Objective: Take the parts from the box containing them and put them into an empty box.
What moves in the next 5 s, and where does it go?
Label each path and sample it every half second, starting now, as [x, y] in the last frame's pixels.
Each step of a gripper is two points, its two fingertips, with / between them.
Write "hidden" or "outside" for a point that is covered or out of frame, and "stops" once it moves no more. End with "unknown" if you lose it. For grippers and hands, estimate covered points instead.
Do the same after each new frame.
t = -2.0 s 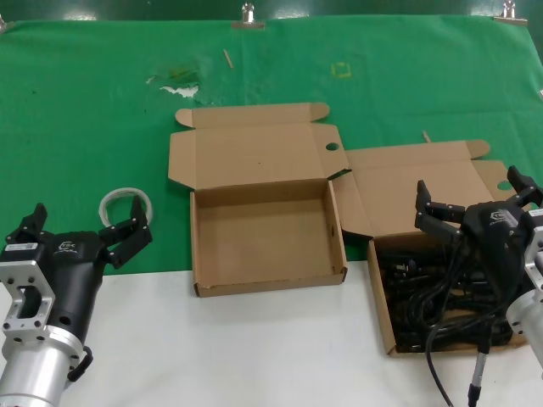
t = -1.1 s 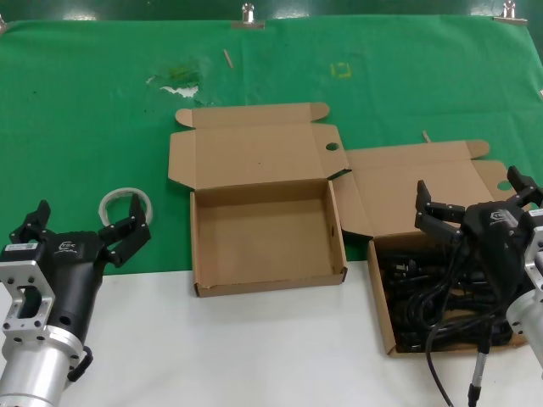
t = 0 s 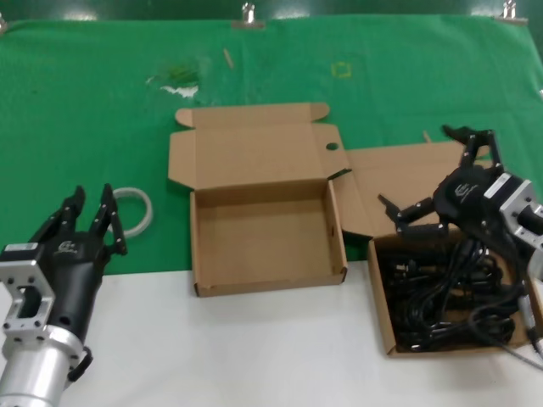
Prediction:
bundled black power cable: [440, 287] [440, 287] [440, 287] [440, 287] [440, 287] [440, 287] [440, 287] [439, 286] [440, 285] [431, 274] [407, 253]
robot's left gripper: [79, 189]/[109, 187] [90, 187]/[100, 187] stops
robot's right gripper: [383, 200]/[442, 133] [440, 285]/[429, 200] [506, 280]/[461, 210] [492, 307]/[439, 241] [480, 309]/[427, 249] [474, 307]/[421, 250] [467, 308]/[423, 260] [453, 300]/[426, 270] [447, 297]/[437, 285] [448, 286]/[440, 277] [411, 258]/[404, 247]

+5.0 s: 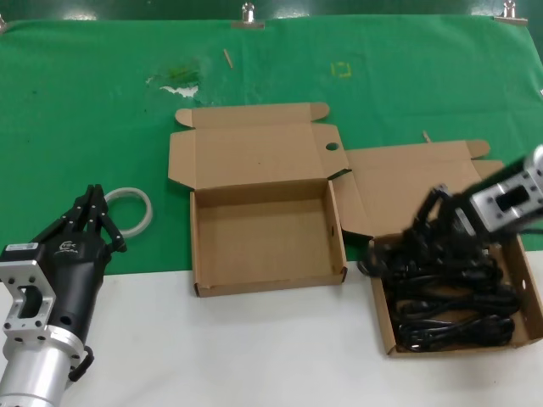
bundled black power cable: [407, 253] [343, 202] [296, 208] [275, 231] [270, 238] stops
robot's left gripper: [91, 187]/[98, 187] [91, 187]/[98, 187] [91, 187]/[98, 187] [91, 187]/[98, 187] [91, 187]/[98, 187] [91, 187]/[98, 187] [91, 187]/[98, 187] [91, 187]/[98, 187] [91, 187]/[99, 187] [81, 189]/[108, 187] [63, 195]/[123, 191]
robot's right gripper: [411, 258]/[404, 247] [346, 210]/[342, 198] [298, 215]/[294, 204] [276, 240]/[271, 229] [272, 248]/[268, 237] [272, 248]/[269, 238] [270, 249]/[265, 233] [276, 256]/[265, 223] [282, 266]/[265, 211] [288, 272]/[266, 204] [275, 265]/[267, 193]

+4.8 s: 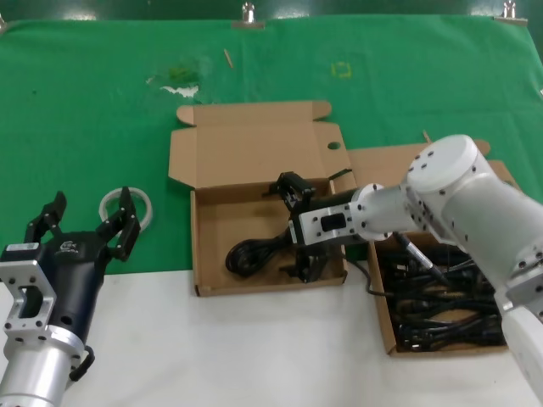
bundled black power cable: [272, 242] [268, 238] [273, 232] [274, 224] [271, 219] stops
robot's left gripper: [70, 192]/[117, 189] [56, 198]/[129, 193] [46, 203]/[136, 197] stops
robot's right gripper: [282, 270]/[265, 199] [269, 255]/[278, 183] [282, 235]/[317, 171] [319, 216]/[377, 166] [376, 198]/[453, 169] [423, 187]/[510, 173] stops

